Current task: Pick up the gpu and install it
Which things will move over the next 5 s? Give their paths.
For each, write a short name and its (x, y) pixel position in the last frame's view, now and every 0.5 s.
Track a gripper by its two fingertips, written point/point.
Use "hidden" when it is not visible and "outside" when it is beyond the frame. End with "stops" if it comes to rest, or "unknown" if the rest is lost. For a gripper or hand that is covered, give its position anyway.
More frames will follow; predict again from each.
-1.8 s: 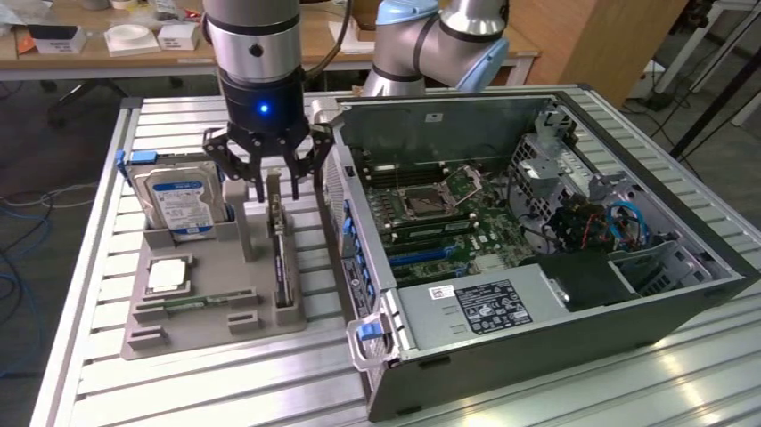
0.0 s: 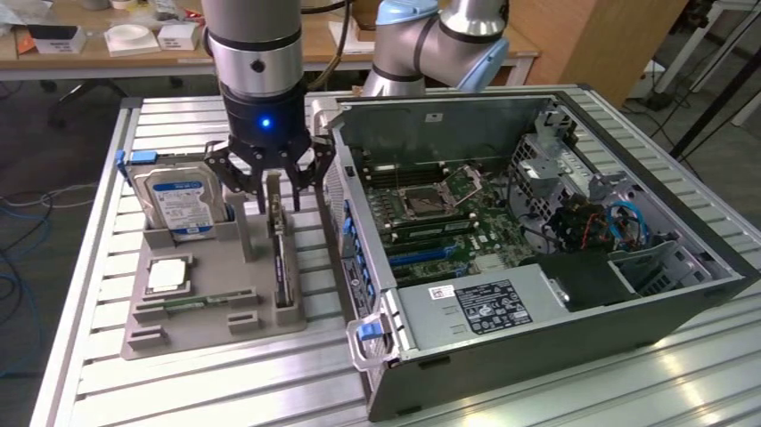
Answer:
gripper: (295, 208)/(265, 210) (296, 211)/(265, 214) (296, 214)/(266, 217) (297, 217)/(266, 220) (297, 220)/(266, 223) (298, 223)/(267, 226) (298, 226)/(267, 229) (299, 229)/(268, 232) (299, 232)/(268, 235) (300, 235)/(268, 238) (300, 239)/(269, 242)

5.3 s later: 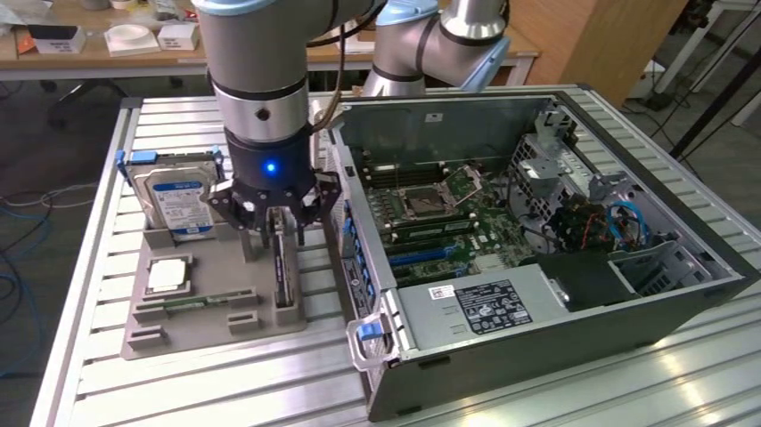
gripper: (300, 242)/(269, 245) (299, 247)/(268, 250) (296, 252)/(265, 255) (296, 256)/(266, 259) (296, 260)/(267, 263) (296, 260)/(267, 263) (295, 260)/(268, 263) stops

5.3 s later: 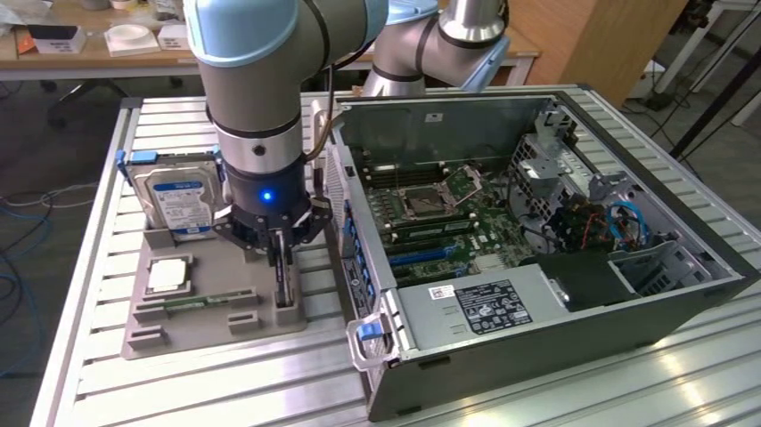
graphics card: (281, 253) (281, 253) (281, 253) (281, 253) (281, 253) (281, 253) (281, 253) (281, 251) (279, 244) (279, 238) (278, 232)
gripper: (289, 261)/(274, 263) (288, 261)/(275, 263) (288, 261)/(275, 263) (288, 261)/(275, 263) (288, 261)/(275, 263) (288, 261)/(275, 263) (288, 261)/(275, 262) (288, 259)/(275, 260) (287, 252)/(274, 254) (286, 245)/(273, 246) (286, 238)/(272, 239)

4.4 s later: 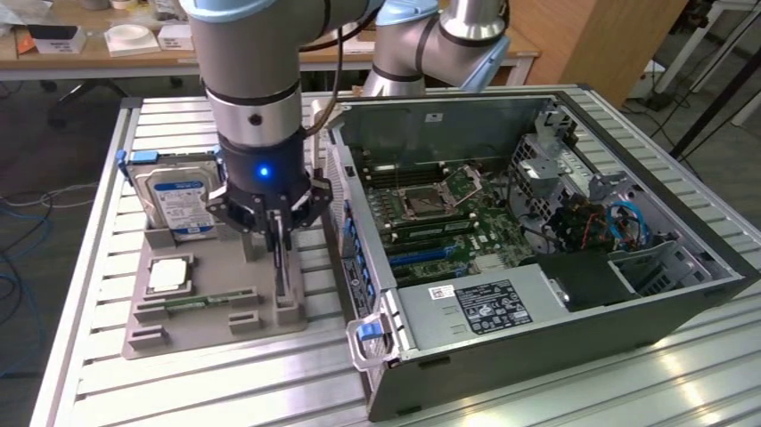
graphics card: (279, 240) (278, 233) (277, 225) (276, 216) (275, 207) (274, 197) (272, 184) (271, 171) (270, 160) (269, 148) (267, 136)
gripper: (287, 246)/(273, 248) (286, 239)/(272, 240) (285, 232)/(271, 233) (284, 223)/(270, 224) (284, 215)/(269, 216) (283, 206)/(268, 207) (282, 194)/(266, 195) (281, 180)/(265, 181) (280, 168)/(263, 169) (279, 156)/(262, 157) (278, 143)/(260, 144)

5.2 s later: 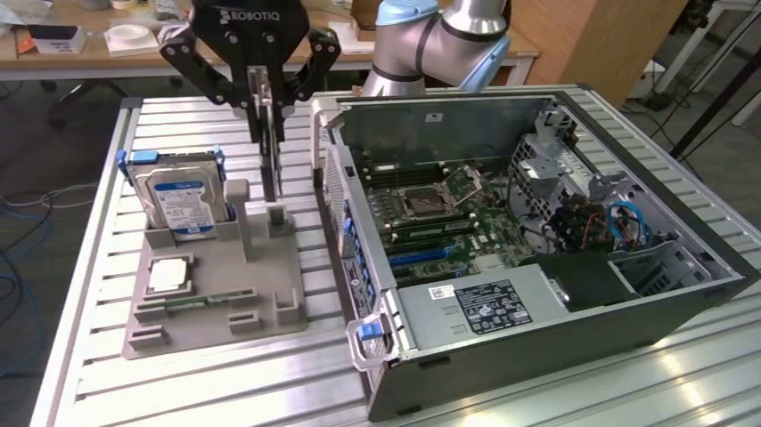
graphics card: (266, 132) (266, 131) (268, 130) (271, 130) (275, 130) (278, 130) (281, 130) (282, 130) stops
gripper: (277, 139)/(259, 140) (277, 138)/(259, 139) (277, 138)/(260, 139) (281, 137)/(263, 138) (285, 137)/(267, 138) (287, 137)/(270, 138) (289, 137)/(272, 138) stops

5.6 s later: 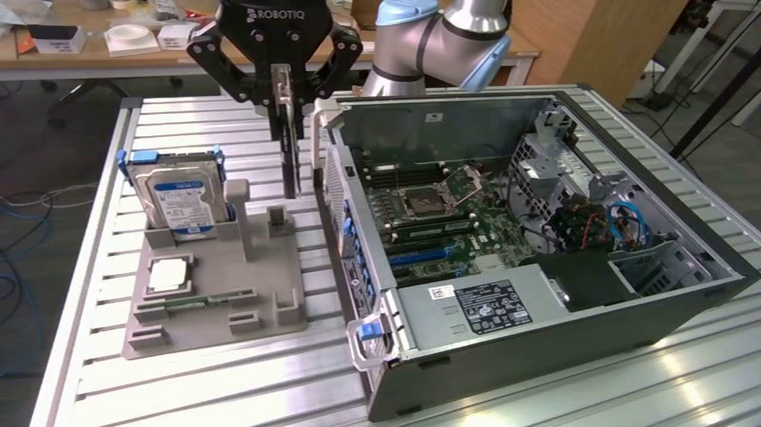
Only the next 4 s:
graphics card: (289, 129) (295, 129) (302, 129) (308, 129) (313, 128) (317, 128) (320, 128) (323, 128) (327, 128)
gripper: (296, 136)/(279, 137) (302, 136)/(285, 137) (308, 136)/(291, 136) (313, 135)/(296, 136) (317, 135)/(300, 136) (321, 134)/(305, 135) (325, 134)/(309, 135) (329, 134)/(312, 135) (332, 134)/(315, 135)

